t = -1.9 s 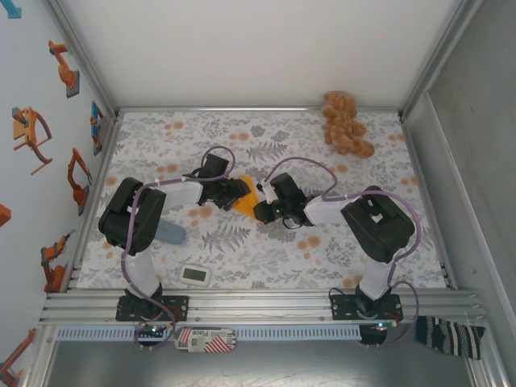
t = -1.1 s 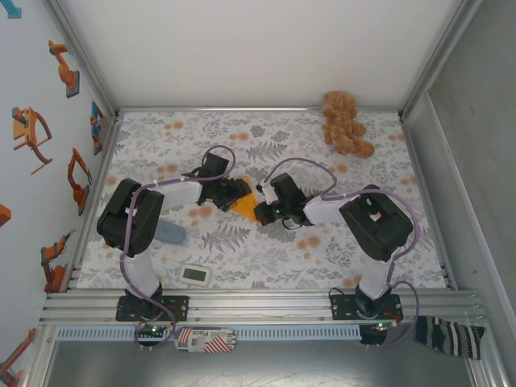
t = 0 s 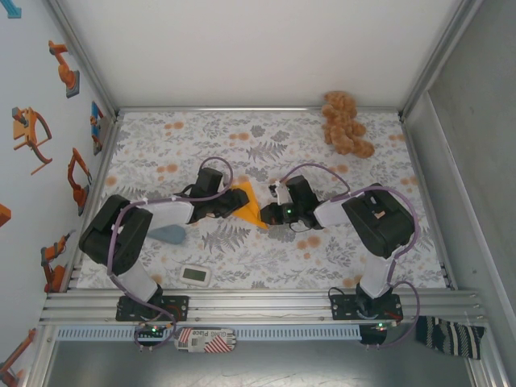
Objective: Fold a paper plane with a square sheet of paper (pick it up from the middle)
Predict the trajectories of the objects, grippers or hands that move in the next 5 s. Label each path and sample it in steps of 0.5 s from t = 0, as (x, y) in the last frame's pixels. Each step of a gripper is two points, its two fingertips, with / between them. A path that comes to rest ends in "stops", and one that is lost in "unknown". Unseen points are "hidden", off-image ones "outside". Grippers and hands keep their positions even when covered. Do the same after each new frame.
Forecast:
robot's left gripper: (240, 206)/(249, 201) (243, 208)/(252, 203) (243, 207)/(253, 202) (242, 208)/(256, 202) (242, 208)/(256, 203) (241, 207)/(258, 201) (240, 188)/(255, 182) (246, 201)/(250, 199) (252, 199)/(254, 197) stops

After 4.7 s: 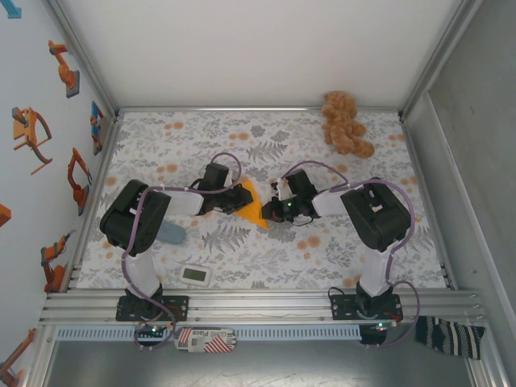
robot's right gripper: (260, 217)/(260, 217) (260, 217)/(260, 217) (260, 217)/(260, 217) (260, 217)/(260, 217) (260, 217)/(260, 217) (264, 221)/(265, 222) (267, 221)/(270, 222) (266, 212)/(270, 213) (261, 210)/(264, 211) (257, 210)/(260, 211) (257, 211)/(257, 211)

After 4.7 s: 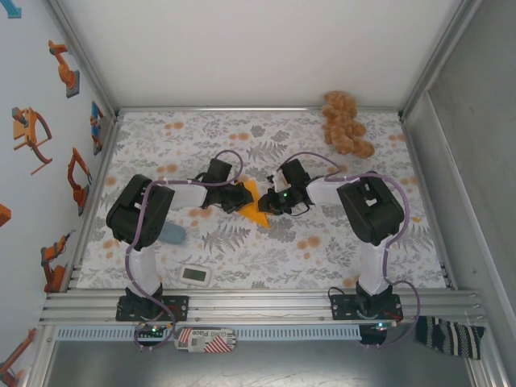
robot's right gripper: (256, 210)/(259, 211) (257, 211)/(257, 211) (258, 211)/(260, 212) (262, 209)/(263, 209) (258, 216)/(259, 217) (260, 218)/(261, 218) (259, 219)/(260, 219) (261, 224)/(262, 224) (264, 226)/(265, 226) (269, 226)/(270, 226) (261, 218)/(261, 218)

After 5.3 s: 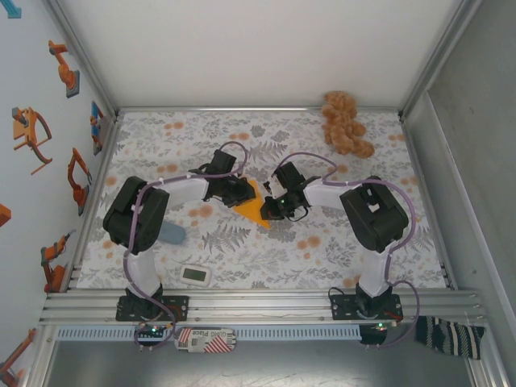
orange folded paper: (249, 202) (249, 202) (249, 202) (248, 201) (248, 201) (248, 195) (247, 188) (243, 163) (242, 144) (235, 145) (225, 152)
robot's left gripper: (253, 199)/(256, 198) (257, 208)/(259, 208) (250, 202)/(251, 201) (227, 185)/(229, 184) (204, 176)/(212, 171) (192, 189)/(206, 180) (196, 185)/(209, 175) (226, 168)/(236, 160) (244, 156)/(248, 153) (249, 152)/(250, 151) (248, 154)/(248, 154)
robot's right gripper: (261, 218)/(262, 218) (262, 218)/(262, 218) (263, 218)/(263, 218) (263, 218)/(263, 218) (256, 191)/(262, 192) (258, 199)/(266, 201) (254, 193)/(254, 193) (254, 154)/(254, 155) (252, 142)/(252, 142) (253, 140)/(253, 140) (258, 144)/(259, 149)

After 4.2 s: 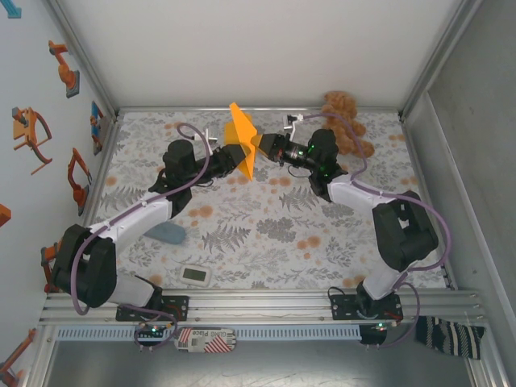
orange folded paper: (242, 140) (231, 148) (220, 155) (210, 163) (216, 172) (223, 179) hidden (227, 185) (227, 186) (240, 187) (252, 191)
robot's left gripper: (247, 155)/(250, 152) (249, 152)/(250, 151) (242, 158)/(243, 158) (222, 169)/(224, 169) (220, 183)/(222, 184) (223, 191)/(227, 193) (235, 195)/(244, 199) (236, 197)/(255, 198) (213, 190)/(230, 186) (221, 192)/(238, 187) (259, 205)/(268, 199)
robot's right gripper: (252, 140)/(252, 140) (253, 141)/(253, 141) (266, 148)/(270, 153) (299, 162)/(307, 164) (319, 167)/(327, 170) (320, 168)/(328, 171) (320, 171)/(328, 174) (316, 172)/(324, 176) (311, 176)/(319, 180) (303, 181)/(310, 185) (292, 201)/(296, 206)

